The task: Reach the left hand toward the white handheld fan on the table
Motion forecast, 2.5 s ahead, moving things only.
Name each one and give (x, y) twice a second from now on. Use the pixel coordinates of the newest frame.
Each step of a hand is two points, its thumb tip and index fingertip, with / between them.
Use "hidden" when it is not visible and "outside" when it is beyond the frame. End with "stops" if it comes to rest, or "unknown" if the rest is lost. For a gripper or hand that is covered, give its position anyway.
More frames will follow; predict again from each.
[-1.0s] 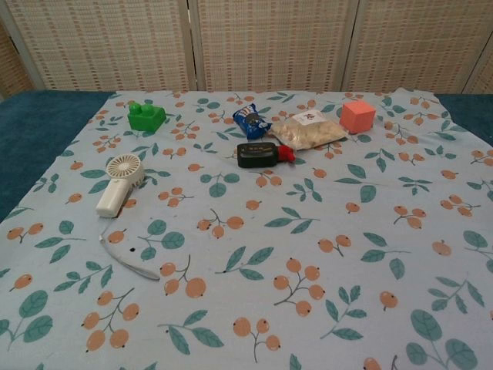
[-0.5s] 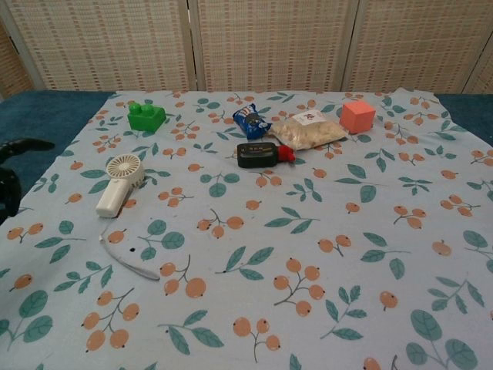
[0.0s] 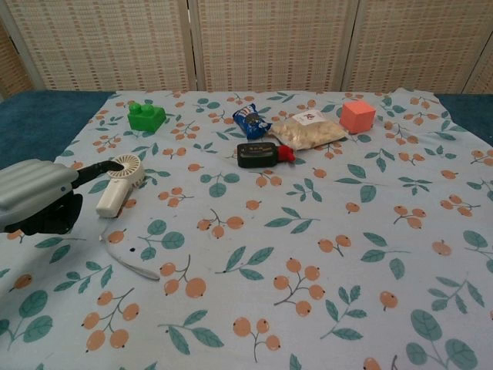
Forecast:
robot hand: (75, 199)/(123, 167) (74, 203)/(120, 175) (73, 205)/(117, 177) (71, 207)/(115, 178) stops

